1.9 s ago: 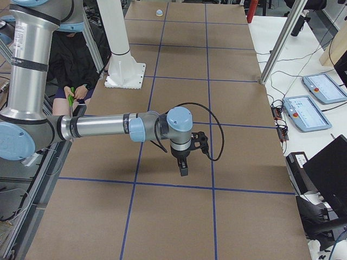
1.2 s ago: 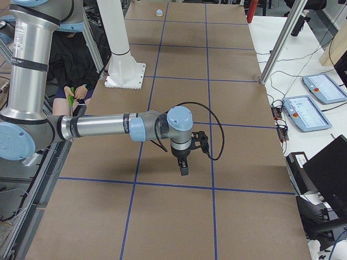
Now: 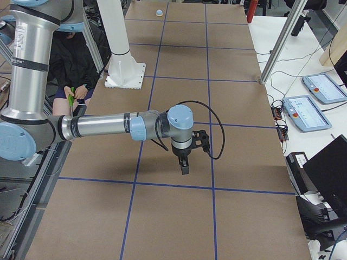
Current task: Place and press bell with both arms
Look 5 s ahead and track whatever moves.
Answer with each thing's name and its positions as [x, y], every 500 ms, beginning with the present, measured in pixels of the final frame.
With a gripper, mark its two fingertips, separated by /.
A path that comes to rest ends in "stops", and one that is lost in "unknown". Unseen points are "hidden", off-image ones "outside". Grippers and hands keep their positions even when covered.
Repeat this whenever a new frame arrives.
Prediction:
robot's left gripper: outside/[179, 1] [178, 1]/[175, 6] [166, 6]/[164, 11] [158, 8]/[156, 12] [155, 9]/[152, 12] [159, 11]/[156, 14] [158, 12]/[156, 16] [157, 13]/[155, 17] [156, 14]/[154, 18] stops

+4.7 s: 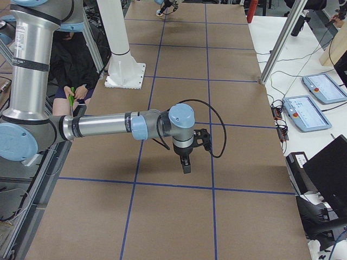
small blue and white bell: [159, 13] [159, 13] [159, 13] [163, 13] [167, 14] [172, 16] [181, 32] [190, 47] [195, 60] [196, 72] [197, 77]
robot's left gripper: [156, 16]/[153, 19] [155, 16]/[152, 20] [156, 18]/[153, 20] [155, 16]/[152, 18] [159, 15]/[156, 18] [171, 20]/[169, 23] [182, 27]/[181, 30] [188, 46]/[188, 50] [194, 67]/[194, 72] [193, 75]/[194, 81] [194, 77]/[195, 83]

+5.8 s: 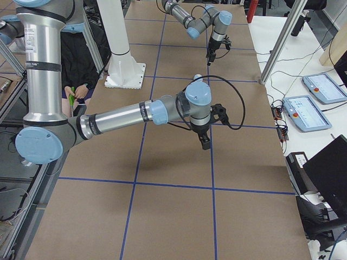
robot's left gripper: [202, 62]/[204, 68] [207, 37]/[207, 42] [204, 12]/[201, 17] outside/[189, 2] outside/[182, 2] stops
robot's right gripper: [198, 131]/[205, 147] [208, 110]/[214, 124] [209, 90]/[213, 103] [204, 76]/[207, 87] [201, 70]/[203, 79] [198, 73]/[199, 77] [199, 75]/[199, 75] stops

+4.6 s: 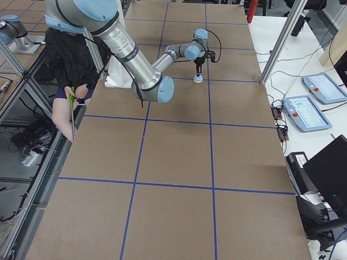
robot's right gripper: [198, 76]/[198, 76] [198, 76]/[198, 76] [198, 74]/[198, 74] [203, 71]/[203, 72] [213, 70]/[214, 79] [225, 91]/[229, 103] [227, 130]/[234, 145] [212, 163]/[217, 183] [194, 172]/[196, 192] [189, 169]/[191, 189] [191, 166]/[193, 185]

